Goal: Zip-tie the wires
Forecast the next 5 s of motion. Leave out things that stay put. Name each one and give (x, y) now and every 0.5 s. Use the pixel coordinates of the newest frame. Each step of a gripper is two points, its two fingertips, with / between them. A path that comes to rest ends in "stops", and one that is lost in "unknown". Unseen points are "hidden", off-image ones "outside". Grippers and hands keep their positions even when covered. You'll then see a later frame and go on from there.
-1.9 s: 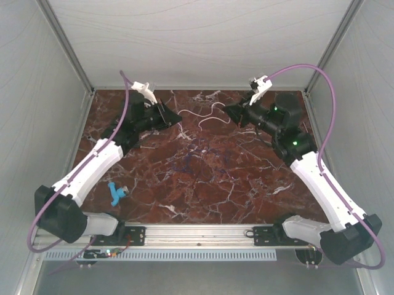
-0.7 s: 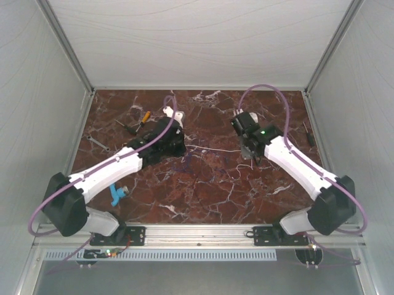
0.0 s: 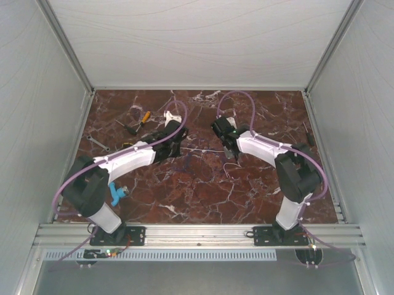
robot's left gripper: (174, 150)/(174, 150) (167, 152)/(167, 152) (164, 154)/(166, 154) (159, 154)/(171, 154) (157, 154)/(172, 153) (152, 148)/(173, 147) (124, 122)/(146, 116) (122, 111)/(138, 103) (124, 109)/(133, 103) (129, 105)/(129, 105) (123, 81)/(123, 81)
robot's right gripper: (236, 155)/(238, 154) (230, 154)/(236, 153) (228, 153)/(239, 150) (228, 148)/(244, 145) (223, 147)/(244, 146) (224, 143)/(246, 143) stops

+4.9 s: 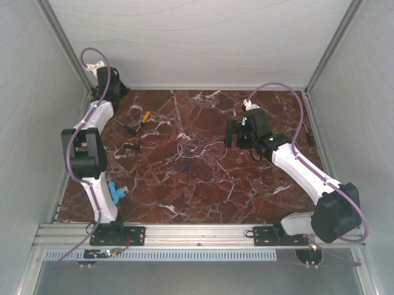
purple wire: (131, 106) (151, 107) (170, 107) (181, 124) (186, 141) (191, 158) (190, 157) (196, 147) (206, 115) (212, 101) (202, 96)
robot's left gripper: (125, 89)/(125, 88) (130, 59)/(130, 59) (159, 74)/(160, 74) (179, 110)/(179, 111) (187, 134)/(187, 135) (188, 139)/(188, 139) (188, 138)/(188, 138) (187, 124)/(189, 145) (176, 116)/(181, 136) (185, 122)/(189, 141) (185, 123)/(190, 144)
robot's right gripper: (226, 141)/(247, 141) (227, 140)/(248, 139) (221, 143)/(239, 135) (217, 147)/(229, 129) (205, 144)/(212, 126) (190, 141)/(193, 131) (188, 137)/(190, 132) (191, 127)/(192, 125) (213, 87)/(215, 86) (220, 64)/(222, 63) (208, 61)/(210, 60)

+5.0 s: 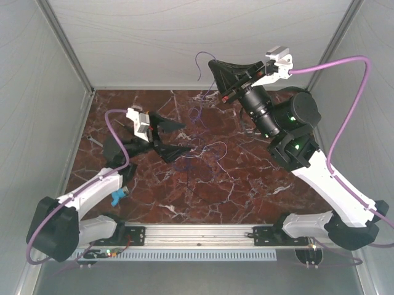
purple wire: (203, 96) (196, 101) (193, 101) (194, 101) (207, 97) (212, 116) (210, 130) (208, 141) (207, 149) (207, 153) (207, 154)
robot's left gripper: (186, 125)/(191, 146) (184, 120)/(190, 141) (189, 131)/(189, 131) (191, 124)/(194, 135) (196, 123)/(197, 124) (176, 136)/(177, 137) (162, 143)/(162, 143) (160, 147)/(161, 147) (164, 154)/(164, 154) (164, 154)/(169, 158) (158, 152)/(172, 162)
robot's right gripper: (210, 61)/(211, 60) (202, 62)/(204, 61) (199, 63)/(200, 62) (198, 64)/(200, 63) (215, 61)/(217, 61) (256, 86)/(258, 86) (243, 118)/(244, 118) (239, 136)/(240, 136) (239, 146)/(240, 147) (240, 151)/(241, 151) (239, 149)/(244, 150)

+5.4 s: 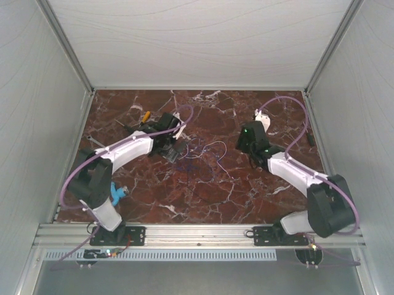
black zip tie: (201, 197) (201, 197) (201, 197) (201, 197) (202, 196) (208, 192) (212, 186) (216, 182) (218, 183) (220, 184) (229, 172)
robot's left gripper: (155, 147)/(172, 158) (148, 130)/(168, 140) (144, 125)/(166, 134) (146, 125)/(167, 135) (147, 125)/(168, 135) (147, 126)/(168, 136) (148, 126)/(169, 136) stops
robot's right gripper: (240, 142)/(249, 144) (224, 155)/(235, 156) (213, 193)/(226, 197) (208, 198)/(220, 204) (213, 198)/(223, 203) (228, 189)/(230, 190) (228, 181)/(232, 181) (228, 182)/(231, 183) (230, 186)/(231, 186) (236, 183)/(237, 183) (240, 154)/(241, 154)

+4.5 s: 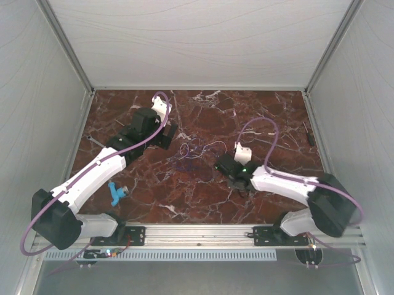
black zip tie: (220, 184) (230, 171) (217, 174) (212, 183) (210, 187) (208, 191) (204, 193) (202, 193) (202, 188) (204, 162) (206, 132)
robot's left gripper: (148, 127)/(169, 137) (151, 126)/(171, 136) (169, 127)/(183, 144) (184, 149)/(184, 166) (187, 158)/(186, 164) (188, 159)/(187, 164) (188, 162)/(188, 163) (188, 161)/(188, 162) (189, 156)/(187, 166) (181, 138)/(185, 165) (170, 129)/(182, 152)
robot's right gripper: (236, 182)/(237, 183) (239, 154)/(241, 153) (214, 147)/(215, 146) (200, 158)/(200, 157) (192, 167)/(192, 165) (190, 169)/(190, 167) (189, 167)/(189, 166) (187, 168)/(187, 163) (187, 165)/(187, 163) (197, 127)/(198, 126) (207, 99)/(208, 98)

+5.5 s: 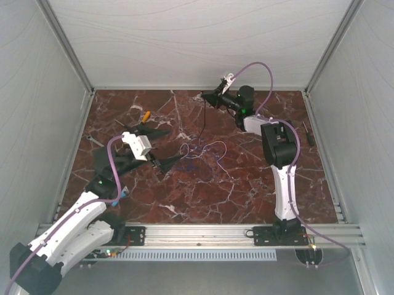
black zip tie: (204, 122) (196, 126) (199, 111) (199, 125) (194, 142) (193, 146) (194, 141) (194, 146) (195, 152) (195, 158) (194, 161)
robot's left gripper: (171, 131)/(184, 153) (172, 132)/(184, 154) (173, 132)/(184, 155) (173, 133)/(184, 155) (174, 133)/(184, 156) (175, 134)/(185, 157) (175, 134)/(185, 157) (175, 134)/(185, 157) (175, 134)/(185, 157) (175, 135)/(185, 157) (180, 139)/(189, 161)
robot's right gripper: (201, 96)/(202, 95) (188, 107)/(188, 106) (197, 91)/(197, 91) (190, 110)/(190, 109) (186, 125)/(187, 124) (186, 122)/(187, 121) (187, 110)/(188, 109) (181, 125)/(182, 124) (181, 134)/(181, 133) (185, 136)/(185, 135) (189, 139)/(189, 138)

